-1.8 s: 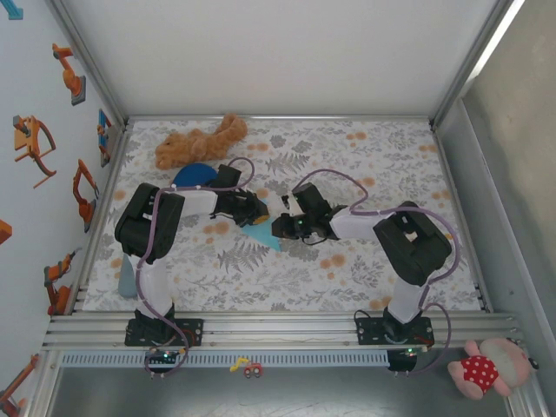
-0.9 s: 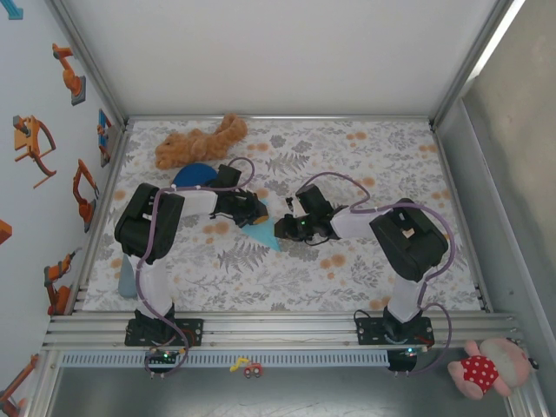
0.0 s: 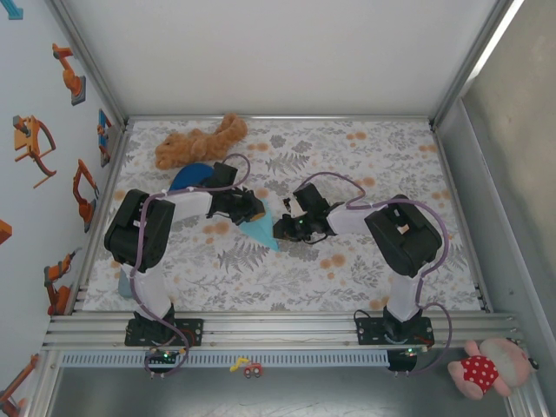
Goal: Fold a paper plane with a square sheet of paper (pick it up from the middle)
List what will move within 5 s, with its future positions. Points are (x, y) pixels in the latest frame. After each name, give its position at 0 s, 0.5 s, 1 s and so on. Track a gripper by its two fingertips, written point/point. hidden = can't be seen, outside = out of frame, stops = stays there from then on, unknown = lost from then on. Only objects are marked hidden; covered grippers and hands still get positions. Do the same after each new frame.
robot's right gripper: (273, 235)/(276, 236) (273, 236)/(276, 236) (273, 236)/(276, 237) (273, 236)/(276, 237) (275, 227)/(279, 228) (263, 227)/(265, 227) (264, 233)/(265, 233) (267, 241)/(268, 241) (270, 244)/(271, 244) (271, 246)/(272, 246) (275, 251)/(276, 252)

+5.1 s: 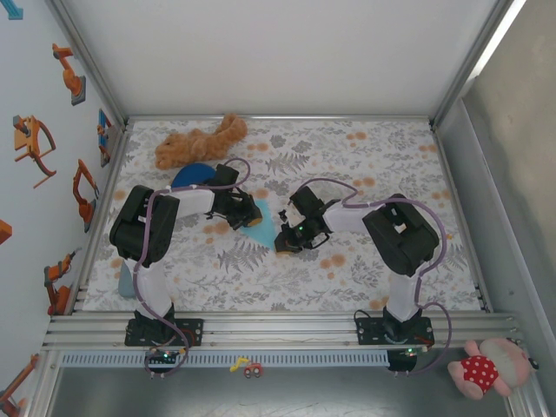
robot's left gripper: (260, 221)/(261, 220) (260, 221)/(261, 220) (260, 221)/(261, 220) (260, 221)/(262, 220) (261, 221)/(262, 220) (262, 221)/(263, 220) (268, 224)/(269, 223) (266, 226)/(267, 225) (247, 210)/(249, 210) (236, 202)/(238, 201) (221, 199)/(233, 191)
robot's right gripper: (275, 252)/(276, 252) (270, 236)/(271, 236) (268, 239)/(269, 239) (286, 255)/(286, 255) (271, 231)/(271, 231) (271, 236)/(272, 236) (272, 236)/(272, 236) (273, 236)/(273, 236) (274, 235)/(275, 235) (275, 234)/(275, 234) (268, 209)/(276, 211)

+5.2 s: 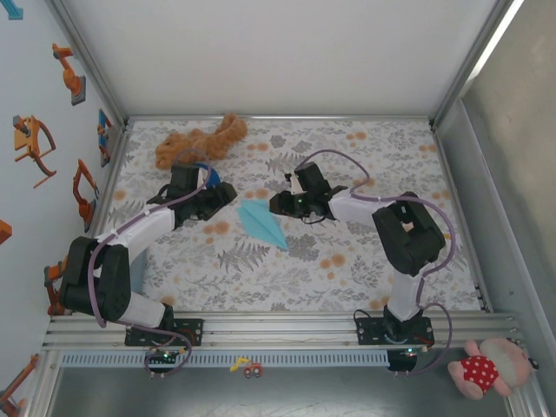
light blue folded paper: (261, 222) (260, 222) (259, 220) (258, 218) (255, 178) (249, 172) (250, 170) (251, 168) (248, 168) (242, 169) (241, 177)
robot's left gripper: (221, 205)/(235, 195) (227, 204)/(240, 193) (228, 204)/(240, 193) (233, 203)/(244, 193) (244, 188)/(253, 181) (256, 178)/(259, 175) (256, 178)/(258, 177) (256, 177)/(257, 176) (254, 180)/(255, 179) (249, 175)/(252, 175) (246, 191)/(248, 192)
robot's right gripper: (270, 208)/(278, 210) (263, 210)/(268, 209) (264, 211)/(268, 211) (263, 205)/(263, 205) (263, 169)/(263, 169) (259, 163)/(260, 163) (260, 163)/(260, 163) (261, 161)/(261, 162) (274, 158)/(278, 160) (308, 162)/(315, 164) (341, 170)/(349, 172)

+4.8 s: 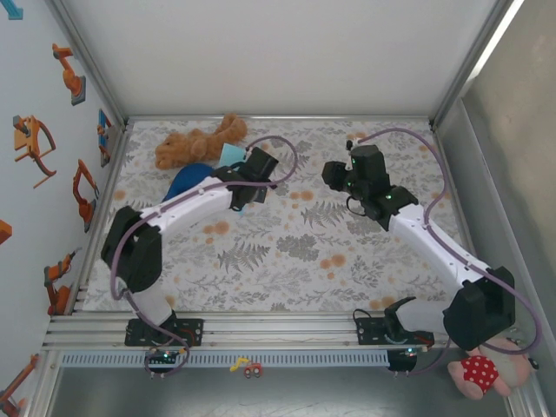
light blue folded paper: (235, 171) (249, 186) (255, 195) (260, 203) (263, 206) (266, 206) (266, 206) (267, 207) (268, 207) stops
robot's left gripper: (248, 183)/(250, 183) (251, 198)/(253, 200) (255, 206)/(257, 208) (256, 208)/(261, 212) (267, 213)/(276, 217) (271, 221)/(285, 223) (252, 214)/(266, 213) (250, 207)/(263, 204) (256, 211)/(265, 207) (261, 215)/(269, 209) (261, 215)/(269, 209)
robot's right gripper: (327, 168)/(336, 170) (353, 170)/(361, 173) (352, 174)/(361, 177) (351, 175)/(359, 178) (350, 176)/(358, 179) (350, 175)/(360, 179) (341, 178)/(350, 183) (333, 181)/(341, 185) (312, 195)/(319, 201) (284, 216)/(290, 222) (280, 216)/(285, 221)

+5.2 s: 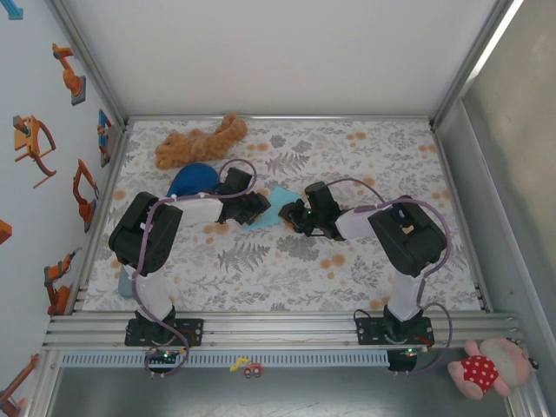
light blue folded paper: (273, 209) (277, 206) (281, 204) (284, 202) (285, 202) (285, 202) (287, 206) (288, 209) (289, 212) (288, 215) (285, 215)
robot's left gripper: (261, 215)/(269, 208) (260, 216)/(269, 209) (262, 214)/(275, 213) (267, 217)/(280, 224) (271, 217)/(282, 228) (274, 215)/(283, 225) (277, 218)/(282, 224) (280, 226)/(283, 229) (283, 226)/(284, 226) (283, 228)/(284, 229) (284, 223)/(284, 223)
robot's right gripper: (279, 215)/(283, 220) (280, 215)/(280, 215) (285, 215)/(285, 215) (288, 211)/(288, 211) (288, 210)/(288, 210) (289, 211)/(289, 211) (289, 208)/(291, 212) (304, 201)/(309, 209) (309, 199)/(318, 207) (304, 205)/(317, 211) (295, 210)/(308, 214)

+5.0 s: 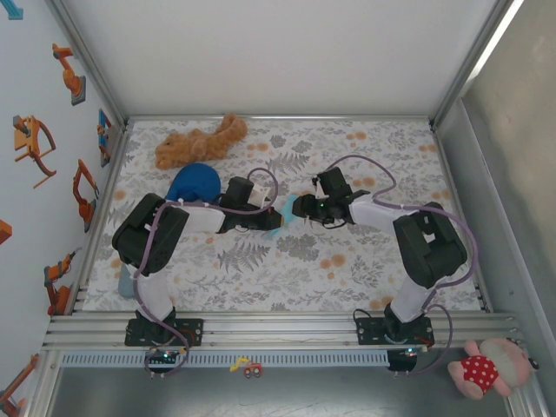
robot's left gripper: (284, 223)/(284, 223) (284, 224)/(285, 224) (285, 225)/(285, 225) (283, 226)/(286, 225) (277, 230)/(282, 228) (273, 230)/(279, 229) (274, 231)/(280, 230) (273, 232)/(278, 231) (273, 231)/(278, 231) (274, 223)/(280, 223) (287, 225)/(289, 225)

